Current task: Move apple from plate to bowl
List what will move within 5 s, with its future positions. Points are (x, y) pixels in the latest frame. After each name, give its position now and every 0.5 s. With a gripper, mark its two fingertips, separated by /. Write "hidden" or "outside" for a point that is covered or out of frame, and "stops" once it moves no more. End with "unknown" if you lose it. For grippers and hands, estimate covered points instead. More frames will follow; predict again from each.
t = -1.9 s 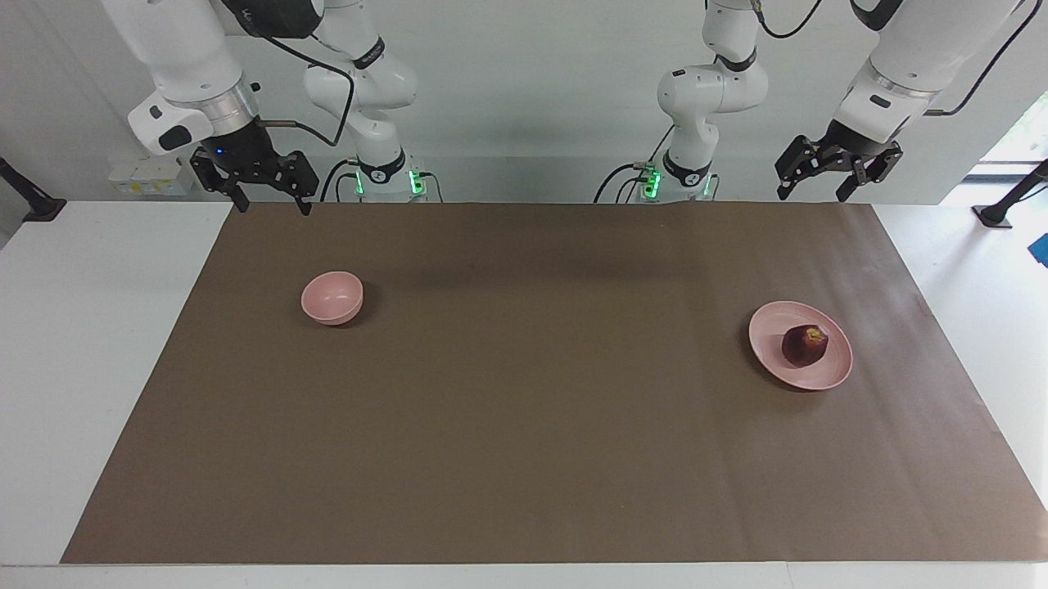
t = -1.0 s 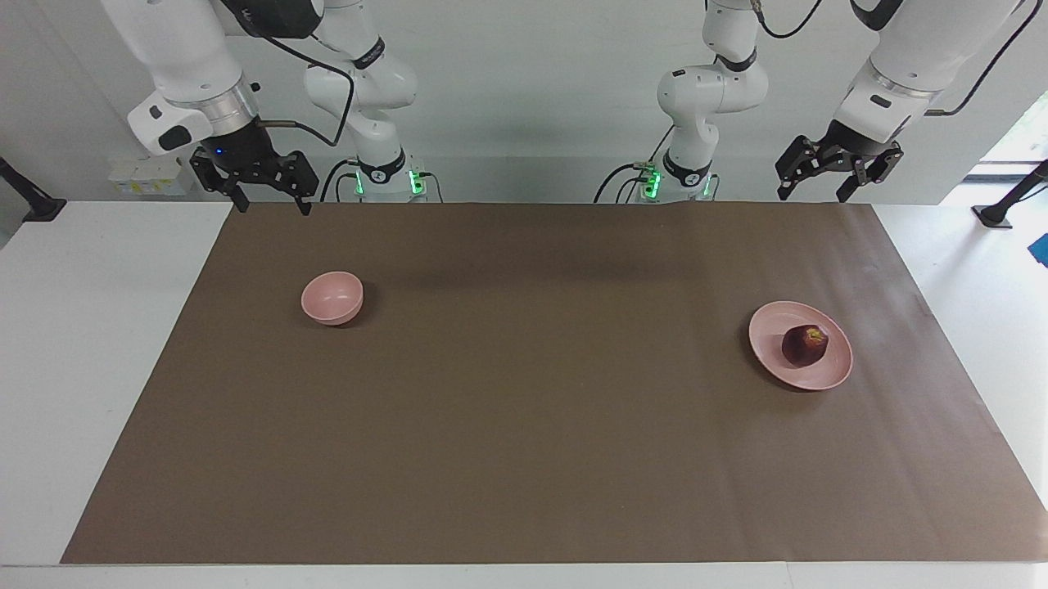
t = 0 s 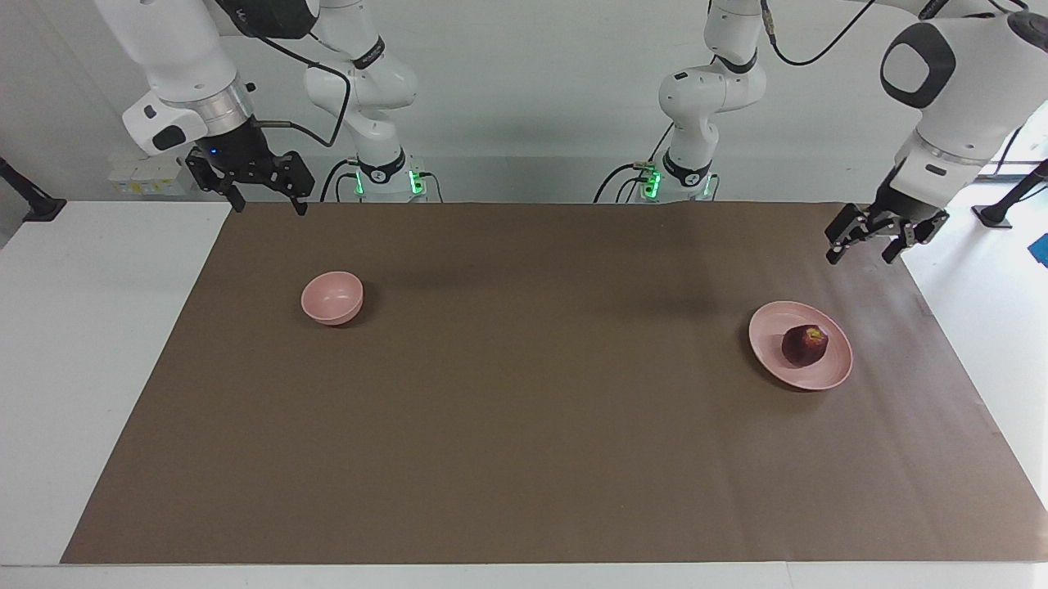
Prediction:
dark red apple: (804, 345) (804, 345) (804, 345) (805, 345) (811, 348) (821, 347) (812, 300) (763, 257) (710, 227) (647, 205) (624, 211)
robot's left gripper: (835, 263)/(887, 262) (820, 333)/(864, 331) (794, 345)/(836, 343) (789, 347)/(828, 346) (794, 349)/(825, 350) (807, 348)/(838, 350) (803, 299)/(829, 307) (755, 248)/(774, 266) (704, 217)/(721, 239) (636, 194)/(656, 217) (604, 203)/(625, 225)
robot's right gripper: (243, 207)/(301, 211) (242, 207)/(301, 211) (242, 207)/(300, 210) (242, 206)/(300, 210) (244, 206)/(302, 210) (280, 212)/(332, 216) (344, 235)/(384, 237) (411, 236)/(446, 246) (476, 224)/(498, 246) (549, 215)/(558, 247) (566, 194)/(581, 226)

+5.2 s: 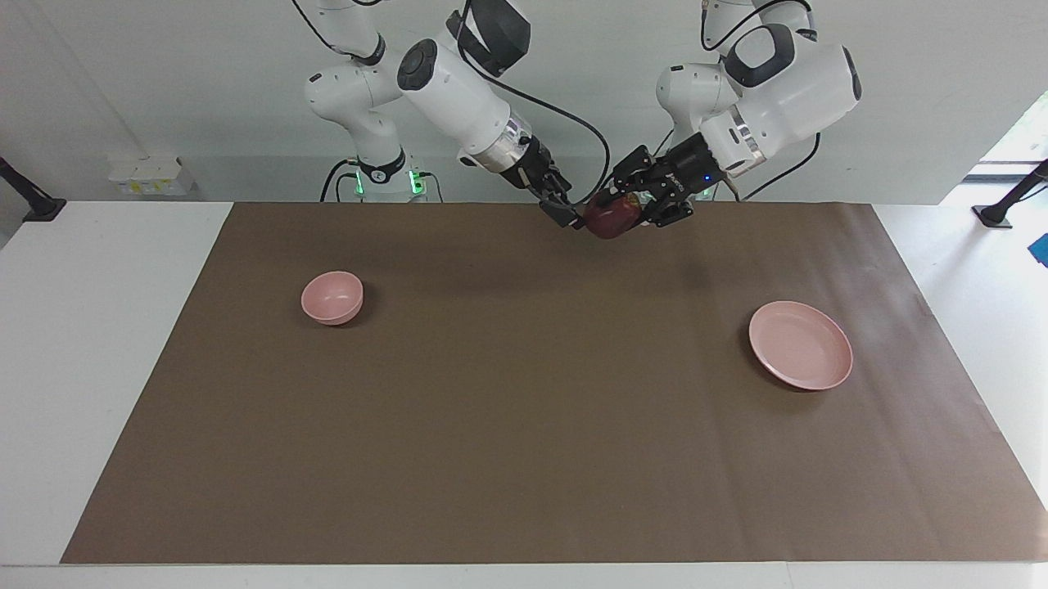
dark red apple: (612, 214) (606, 214) (595, 210) (595, 208) (591, 209) (569, 213) (515, 220) (446, 222) (370, 227) (324, 239) (323, 258)
robot's left gripper: (600, 203)/(622, 225) (596, 202)/(617, 224) (580, 198)/(601, 218) (580, 199)/(602, 218) (581, 198)/(603, 216) (618, 171)/(651, 196) (719, 167)/(764, 181) (796, 191)/(851, 192) (832, 225)/(893, 223) (826, 223)/(887, 222) (820, 221)/(882, 221)
robot's right gripper: (568, 191)/(582, 224) (572, 194)/(580, 231) (579, 192)/(583, 230) (590, 193)/(593, 222) (591, 193)/(594, 220) (569, 200)/(573, 228) (510, 205)/(520, 229) (438, 209)/(458, 228) (359, 217)/(390, 230) (285, 227)/(324, 230) (303, 250)/(338, 252)

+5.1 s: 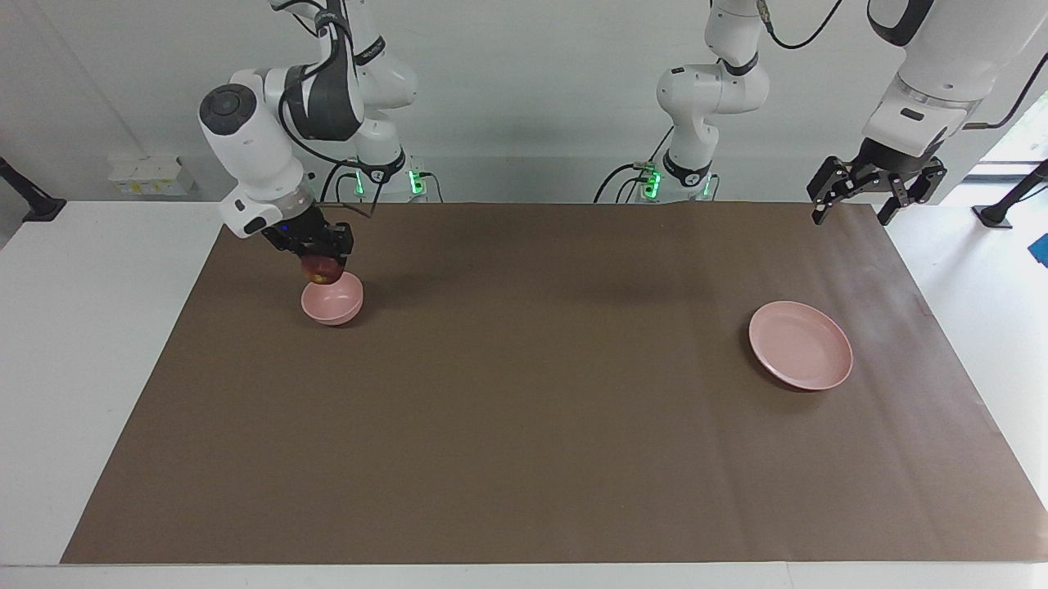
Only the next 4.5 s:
dark red apple: (323, 262) (333, 290) (333, 301) stops
robot's right gripper: (308, 259)/(342, 261) (322, 286)/(354, 288) (316, 297)/(355, 300) (291, 279)/(338, 283) (251, 246)/(304, 251) (234, 205)/(291, 211) stops

